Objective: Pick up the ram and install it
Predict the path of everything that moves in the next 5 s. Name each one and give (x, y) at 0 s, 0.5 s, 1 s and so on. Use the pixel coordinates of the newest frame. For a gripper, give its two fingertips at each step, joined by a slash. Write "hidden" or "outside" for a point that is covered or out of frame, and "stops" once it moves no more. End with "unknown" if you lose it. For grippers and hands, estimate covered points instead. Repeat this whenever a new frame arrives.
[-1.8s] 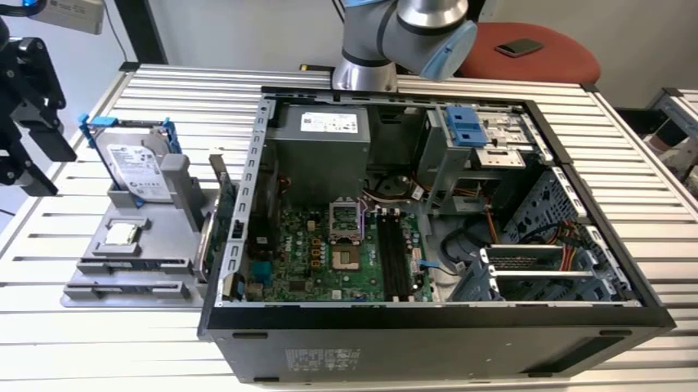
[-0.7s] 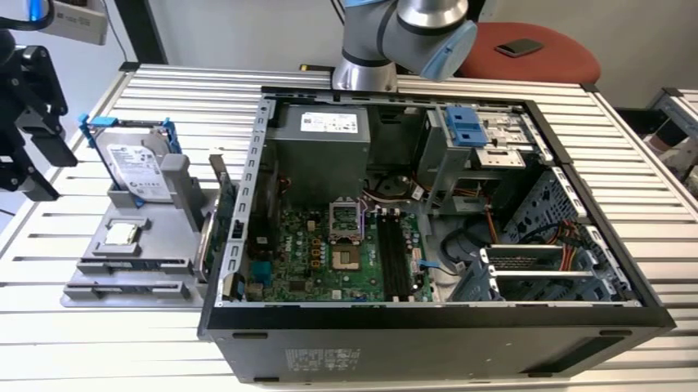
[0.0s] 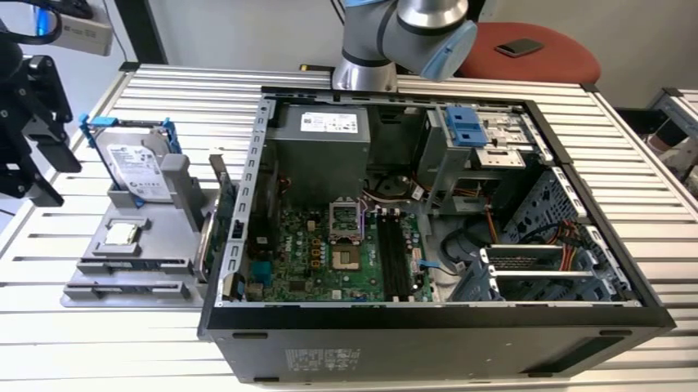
gripper: (73, 147)/(35, 218) (76, 151)/(39, 221) (79, 156)/(43, 225) (82, 160)/(47, 230) (85, 165)/(51, 234) (88, 170)/(55, 239) (91, 174)/(59, 243) (94, 179)/(63, 247) (96, 184)/(66, 252) (98, 188)/(69, 256) (102, 193)/(73, 261)

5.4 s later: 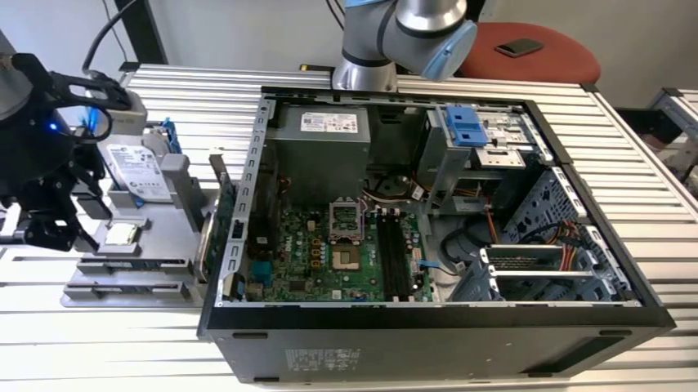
gripper: (104, 197)/(76, 265) (106, 202)/(78, 270) (107, 208)/(81, 275) (109, 213)/(83, 280) (110, 219)/(84, 286) (111, 224)/(85, 292) (113, 228)/(88, 296) (115, 232)/(90, 299) (118, 236)/(94, 303) (120, 240)/(97, 307) (123, 244)/(101, 310)

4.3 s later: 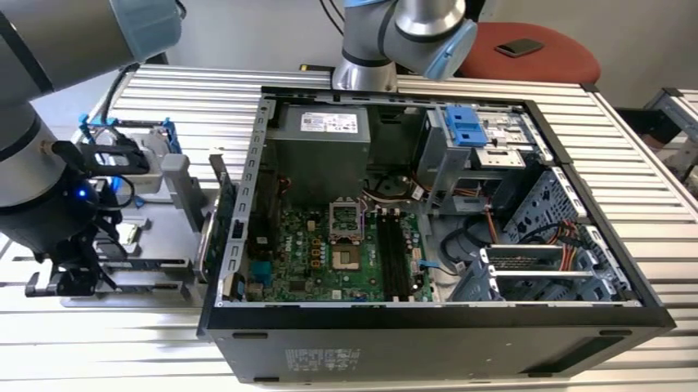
gripper: (119, 239)/(96, 305) (122, 243)/(99, 309) (125, 247)/(103, 312) (127, 251)/(106, 315) (130, 254)/(109, 318) (132, 257)/(112, 320) (133, 258)/(113, 321) (133, 258)/(113, 321) (128, 292)/(128, 292) stops

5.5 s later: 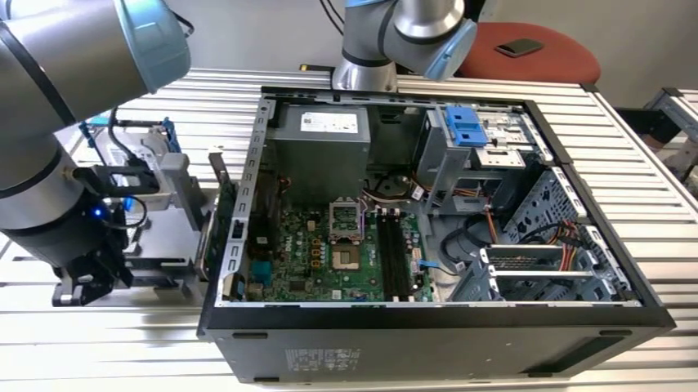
RAM stick: (119, 280) (116, 276) (112, 273) (109, 269) (106, 266) (104, 264) (100, 258) (97, 253) (94, 247) (90, 242) (86, 236)
gripper: (123, 286)/(123, 286) (120, 282)/(120, 282) (117, 279)/(117, 279) (114, 275)/(114, 275) (110, 271)/(110, 271) (107, 266)/(107, 266) (103, 261)/(103, 261) (98, 256)/(98, 256) (94, 251)/(94, 251) (89, 245)/(89, 245) (85, 240)/(85, 240)

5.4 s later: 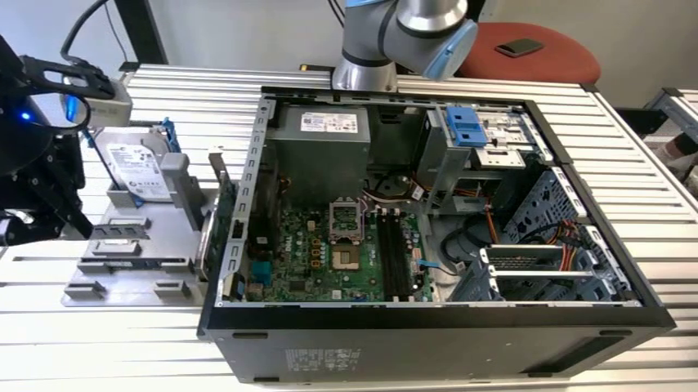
RAM stick: (83, 232) (77, 226) (70, 218) (64, 211) (59, 206) (55, 201) (52, 197) (59, 194) (74, 194) (92, 193) (109, 193)
gripper: (81, 235)/(81, 235) (75, 228)/(75, 228) (69, 221)/(69, 221) (64, 214)/(64, 214) (57, 207)/(57, 207) (52, 199)/(52, 199) (50, 197)/(50, 197) (60, 197)/(60, 197) (78, 196)/(78, 196) (96, 195)/(96, 195) (114, 195)/(114, 195)

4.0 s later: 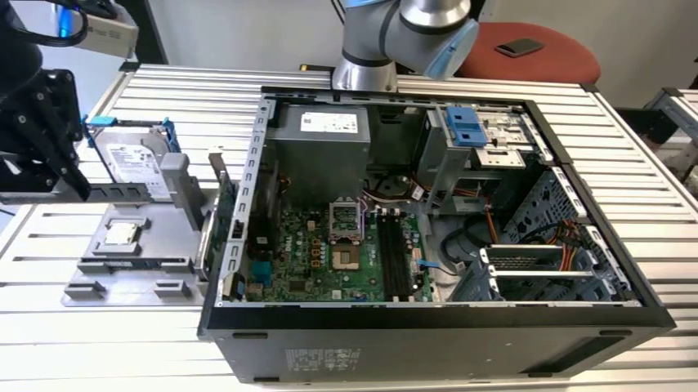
RAM stick: (74, 194) (92, 193) (109, 193) (126, 193) (139, 192) (150, 192) (159, 192) (170, 192) (180, 192) (193, 192) (206, 192)
gripper: (78, 196)/(78, 196) (96, 195)/(96, 195) (114, 195)/(114, 195) (130, 194)/(130, 194) (144, 194)/(144, 194) (154, 193)/(154, 193) (165, 193)/(165, 193) (177, 193)/(177, 193) (189, 193)/(189, 193) (202, 193)/(202, 193) (215, 193)/(215, 193)

